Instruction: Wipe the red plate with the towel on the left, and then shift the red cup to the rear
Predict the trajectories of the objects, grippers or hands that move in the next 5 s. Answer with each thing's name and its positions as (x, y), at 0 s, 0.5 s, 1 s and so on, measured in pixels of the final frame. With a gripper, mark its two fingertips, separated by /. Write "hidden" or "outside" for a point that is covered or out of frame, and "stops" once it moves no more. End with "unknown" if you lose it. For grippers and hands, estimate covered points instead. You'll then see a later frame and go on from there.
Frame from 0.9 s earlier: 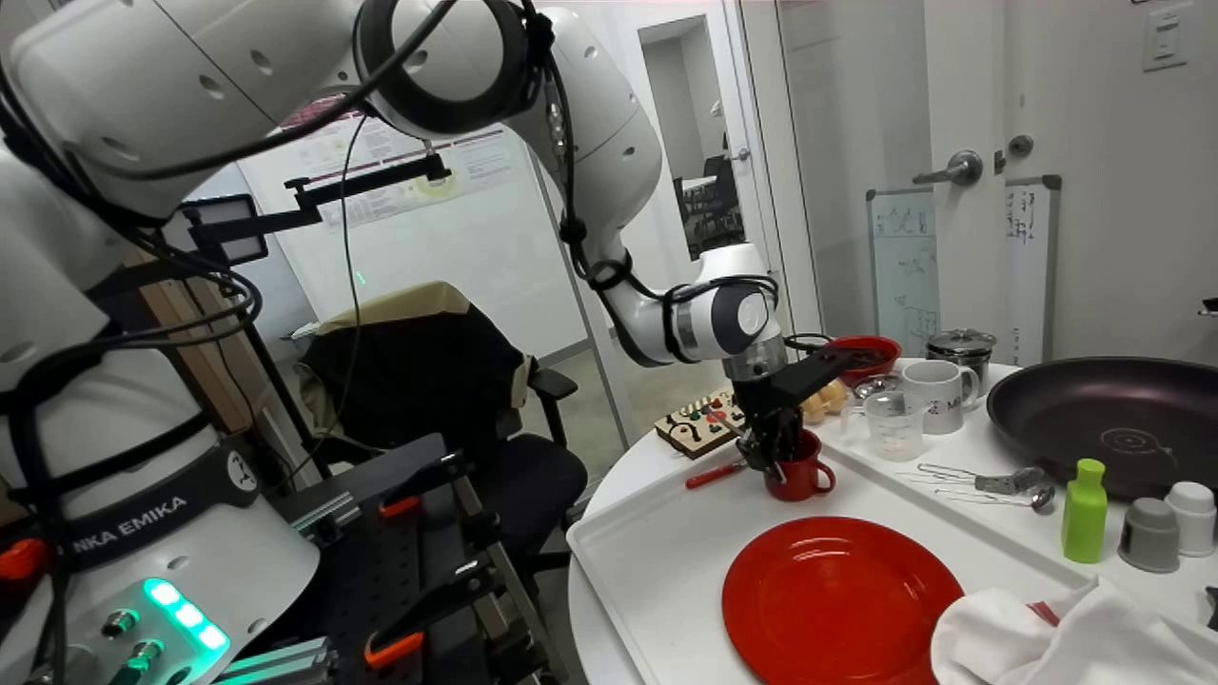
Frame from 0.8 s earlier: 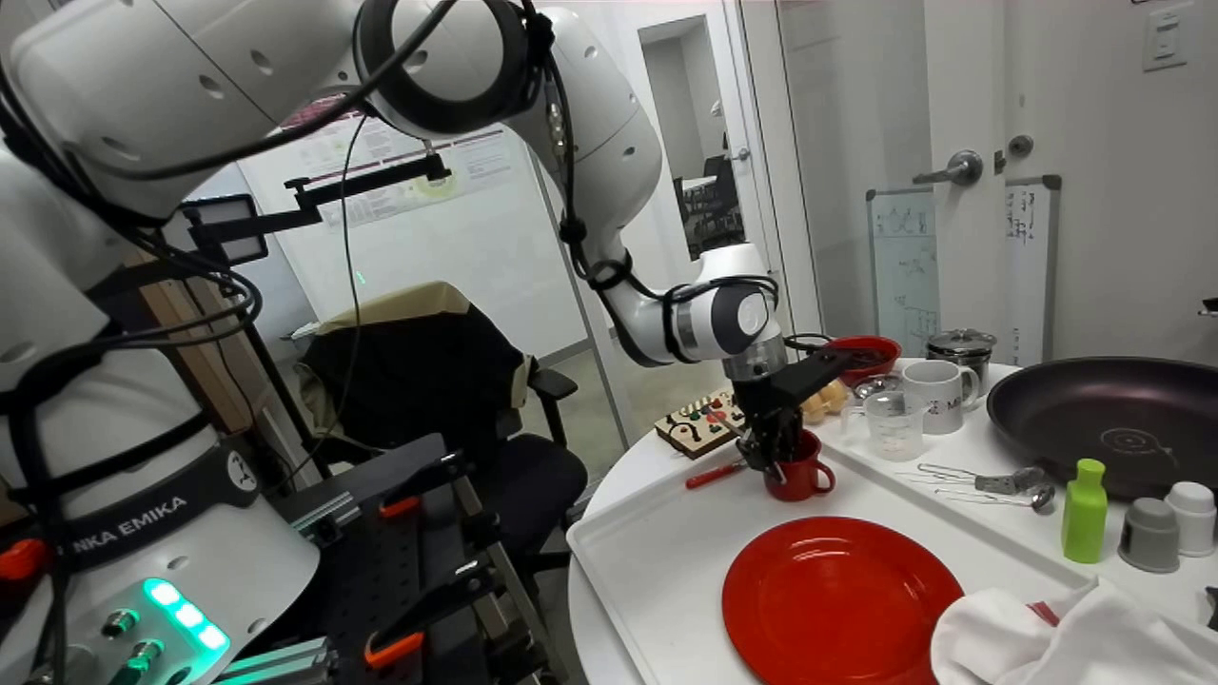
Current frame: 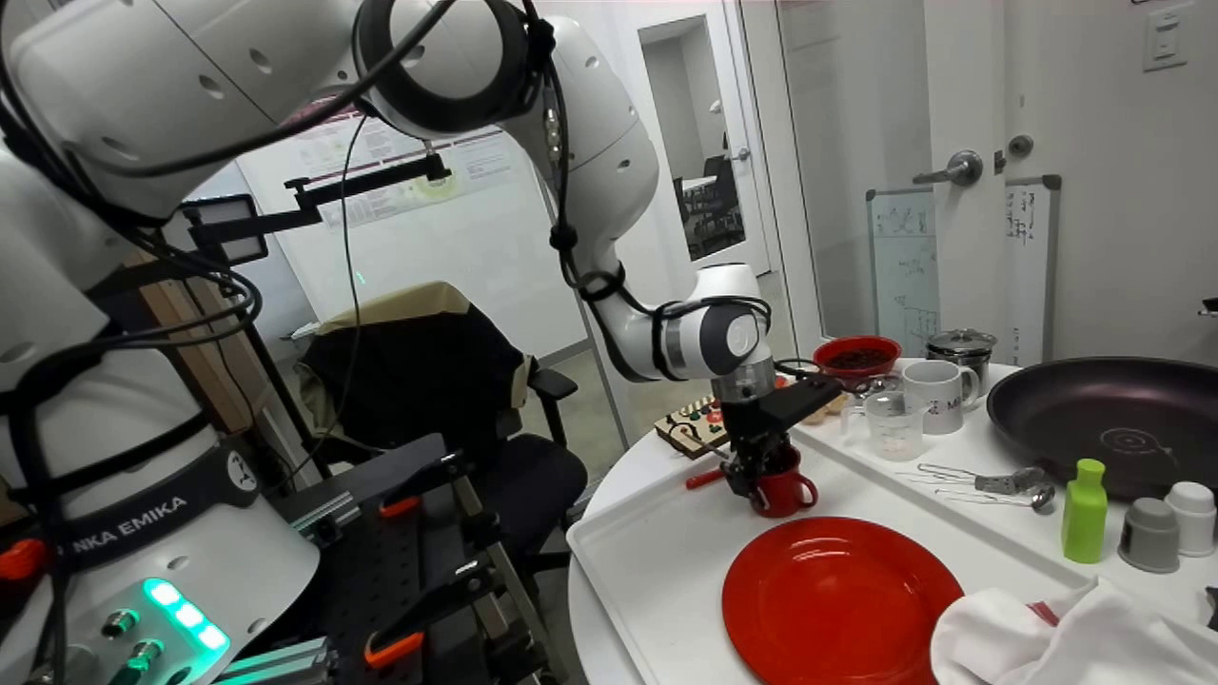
red cup: (776, 481) (752, 499) (725, 512) (704, 527) (684, 542) (668, 552) (664, 553) (662, 550) stops
silver metal utensil: (735, 447) (708, 467) (679, 483) (657, 500) (634, 516) (617, 529) stops
gripper: (769, 503)/(763, 508) (748, 529)/(742, 534) (721, 542)/(715, 547) (693, 562)/(687, 567) (673, 580)/(667, 586) (663, 588)/(656, 595) (664, 583)/(645, 603) (668, 567)/(630, 604) (661, 543)/(624, 582) (634, 509)/(596, 549) (618, 455)/(581, 497)

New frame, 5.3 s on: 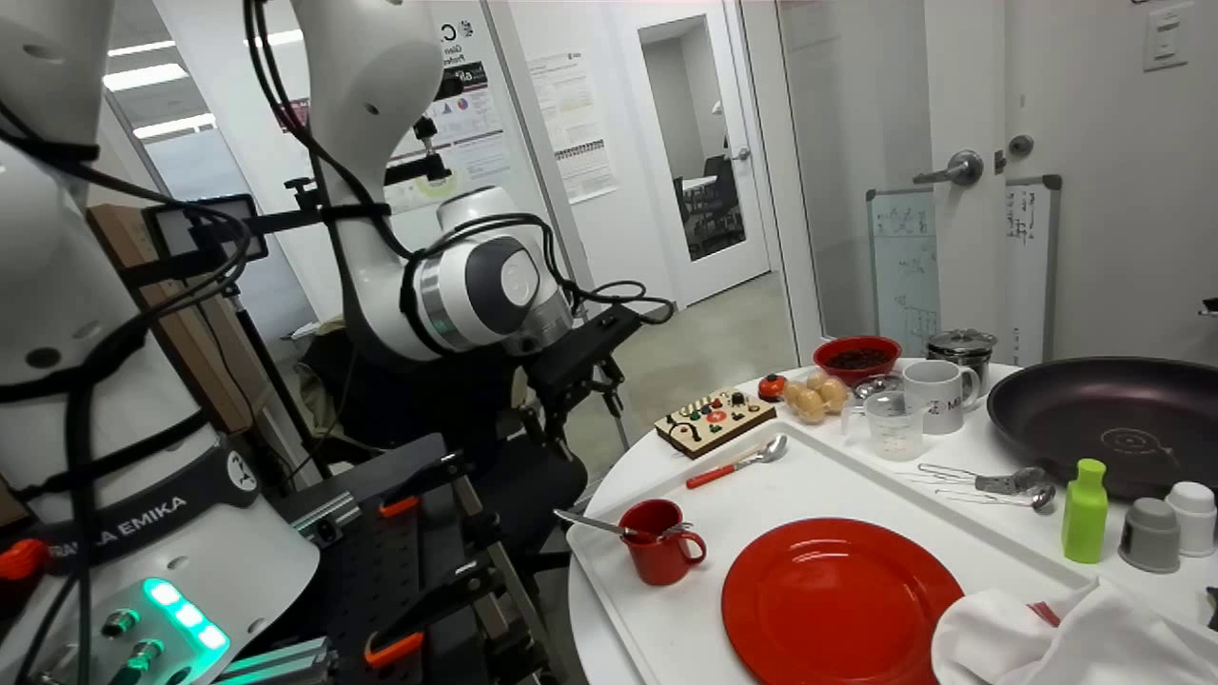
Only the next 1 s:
gripper: (614, 416)/(571, 456) (615, 392)/(560, 422) (633, 360)/(574, 376)

